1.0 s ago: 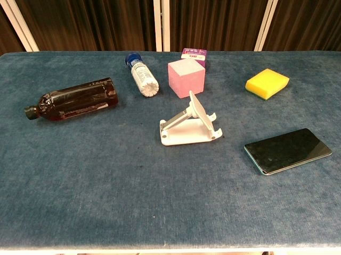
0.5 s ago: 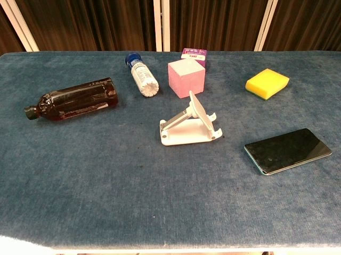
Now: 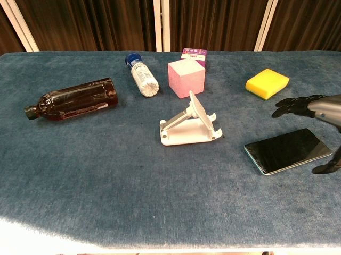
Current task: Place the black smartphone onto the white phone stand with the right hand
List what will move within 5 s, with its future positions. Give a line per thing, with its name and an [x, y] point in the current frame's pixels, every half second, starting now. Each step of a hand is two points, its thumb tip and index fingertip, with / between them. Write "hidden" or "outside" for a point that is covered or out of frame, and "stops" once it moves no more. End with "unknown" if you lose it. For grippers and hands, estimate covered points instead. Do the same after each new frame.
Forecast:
black smartphone: [288, 151] [288, 151] [287, 151] [290, 149] [283, 139] [269, 95] [224, 83] [208, 82] [200, 86] [201, 90] [197, 95]
right robot hand: [313, 171]/[273, 116] [280, 174]/[249, 135] [277, 174]/[251, 139] [280, 170]/[259, 139] [272, 157]/[256, 126] [261, 111]/[245, 75] [214, 87]/[208, 54] [199, 83]/[196, 53] [192, 86]/[188, 55] [192, 90]/[187, 57] [215, 81]/[213, 34]

